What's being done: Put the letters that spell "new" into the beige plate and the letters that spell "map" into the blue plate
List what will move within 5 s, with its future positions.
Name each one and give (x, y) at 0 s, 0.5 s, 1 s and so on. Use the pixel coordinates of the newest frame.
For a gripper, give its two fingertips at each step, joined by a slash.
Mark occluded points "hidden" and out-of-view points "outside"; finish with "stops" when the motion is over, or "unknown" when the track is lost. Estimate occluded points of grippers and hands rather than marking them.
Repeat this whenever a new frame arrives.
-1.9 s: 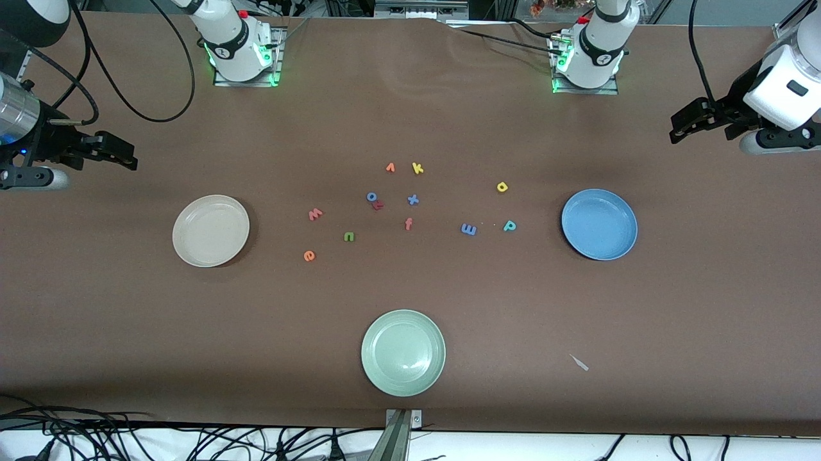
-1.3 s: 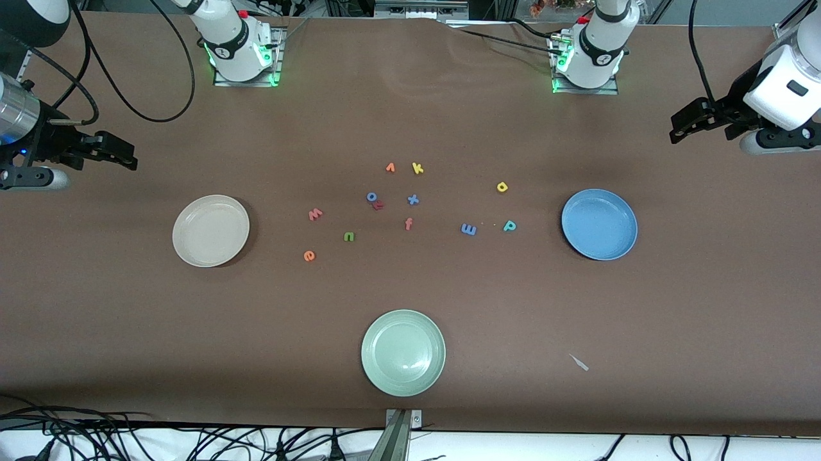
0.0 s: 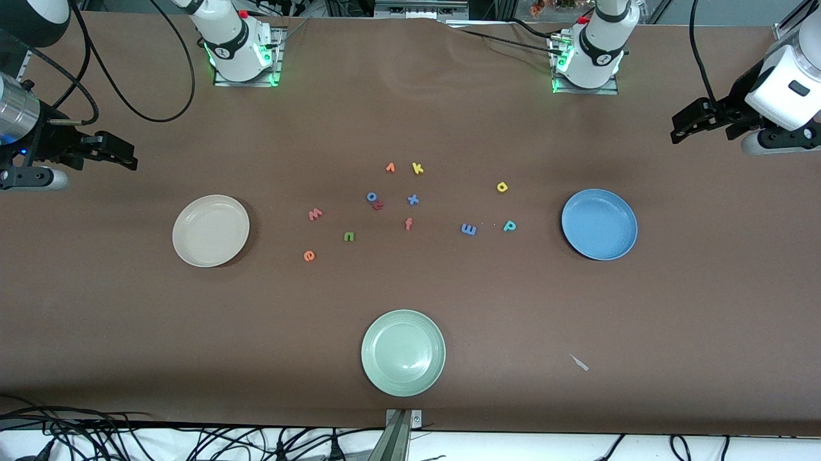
robot's left gripper: (675, 138)/(725, 134) (677, 138)/(727, 134) (677, 138)/(727, 134) (677, 137)/(727, 134) (677, 137)/(727, 133) (676, 137)/(726, 133) (675, 137)/(725, 133) (638, 144)/(686, 144) (588, 170)/(630, 173) (577, 174)/(617, 177) (539, 181)/(573, 185)
robot's right gripper: (85, 166)/(134, 166) (85, 166)/(134, 166) (87, 168)/(136, 168) (109, 178)/(157, 175) (154, 189)/(200, 183) (201, 210)/(244, 200) (240, 230)/(279, 223) (260, 248)/(296, 242) (278, 260)/(312, 254) (288, 256)/(320, 252) (296, 258)/(322, 255)

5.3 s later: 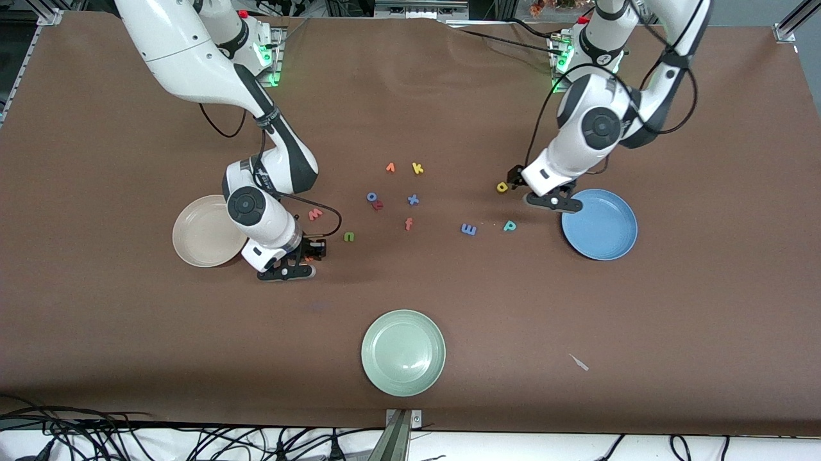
orange letter e: (309, 256) (309, 256) (309, 256) (309, 256) hidden hidden hidden hidden hidden (227, 230) (227, 230)
yellow letter a: (502, 187) hidden hidden hidden hidden hidden (564, 206) hidden hidden (580, 214) (580, 214)
robot's left gripper: (515, 185)/(548, 191) (496, 181)/(527, 187) (493, 181)/(520, 186) (491, 181)/(512, 186) (496, 183)/(506, 186) (509, 190)/(519, 192) (581, 204)/(591, 206) (574, 203)/(597, 209) (531, 207)/(554, 214) (495, 216)/(517, 223) (500, 218)/(521, 226)
robot's right gripper: (300, 259)/(319, 258) (301, 259)/(316, 258) (302, 259)/(314, 258) (303, 259)/(313, 258) (295, 254)/(305, 253) (251, 245)/(261, 243) (216, 232)/(226, 230) (209, 232)/(243, 228) (253, 220)/(285, 229) (282, 206)/(308, 225) (300, 201)/(321, 224)

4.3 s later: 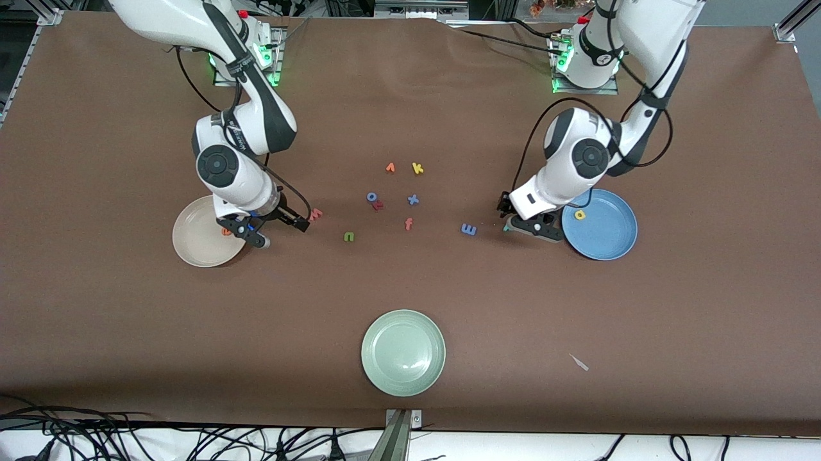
red letter w: (316, 214) hidden hidden hidden hidden hidden hidden hidden (228, 219) hidden hidden
teal letter p: (509, 227) hidden hidden hidden hidden (607, 227) (605, 231) stops
robot's left gripper: (503, 214)/(525, 221) (498, 218)/(520, 225) (500, 218)/(518, 224) (505, 221)/(514, 224) (519, 227)/(528, 230) (590, 222)/(599, 224) (607, 218)/(620, 222) (591, 215)/(610, 223) (509, 211)/(529, 217) (460, 220)/(484, 225) (453, 220)/(477, 226)
robot's right gripper: (273, 210)/(301, 227) (292, 201)/(314, 224) (304, 204)/(323, 228) (307, 207)/(325, 229) (312, 214)/(321, 225) (314, 216)/(320, 223) (305, 216)/(311, 222) (250, 218)/(259, 222) (218, 222)/(229, 224) (211, 227)/(243, 234) (263, 228)/(297, 234)

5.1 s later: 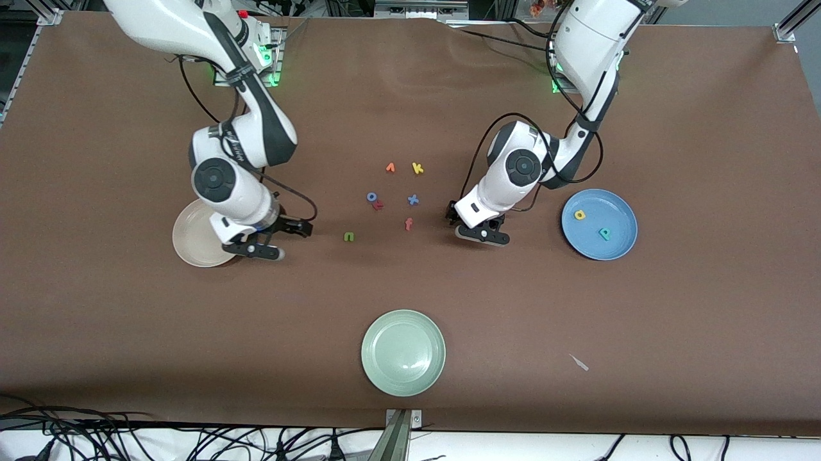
green letter n: (349, 236) (349, 236) (349, 236) (349, 236) (349, 236) (349, 236) hidden hidden hidden (227, 241) (227, 241)
robot's left gripper: (452, 221)/(476, 226) (457, 226)/(472, 229) (460, 230)/(475, 233) (539, 236)/(554, 239) (602, 212)/(617, 216) (601, 205)/(631, 213) (628, 187)/(664, 197) (678, 128)/(729, 136) (702, 104)/(757, 108) (699, 113)/(753, 117) (696, 114)/(751, 118)
robot's right gripper: (268, 228)/(302, 234) (310, 229)/(344, 230) (327, 234)/(360, 234) (335, 234)/(363, 235) (343, 236)/(357, 236) (348, 239)/(357, 240) (299, 240)/(308, 244) (231, 237)/(241, 239) (215, 238)/(225, 238) (196, 235)/(221, 232) (200, 219)/(239, 220)

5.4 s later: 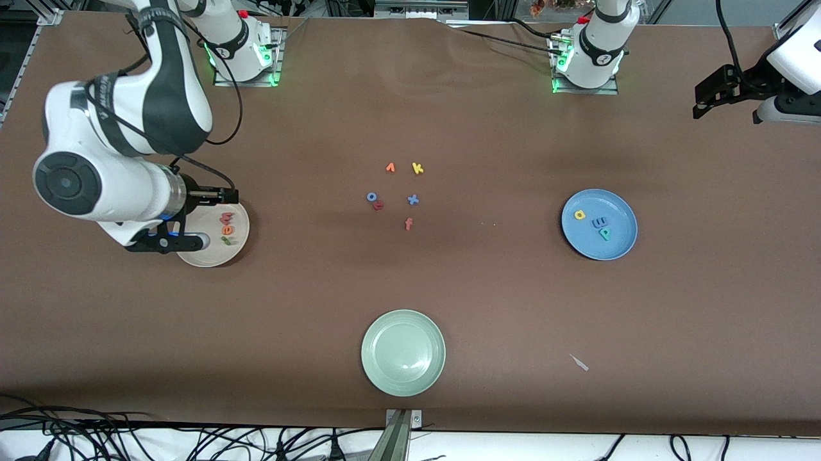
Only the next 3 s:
robot's right gripper: (186, 198)/(230, 198) (173, 194)/(219, 191) (116, 158)/(164, 159) (97, 136)/(145, 139) (94, 145)/(142, 148) (92, 152)/(140, 154) (91, 153)/(139, 156)

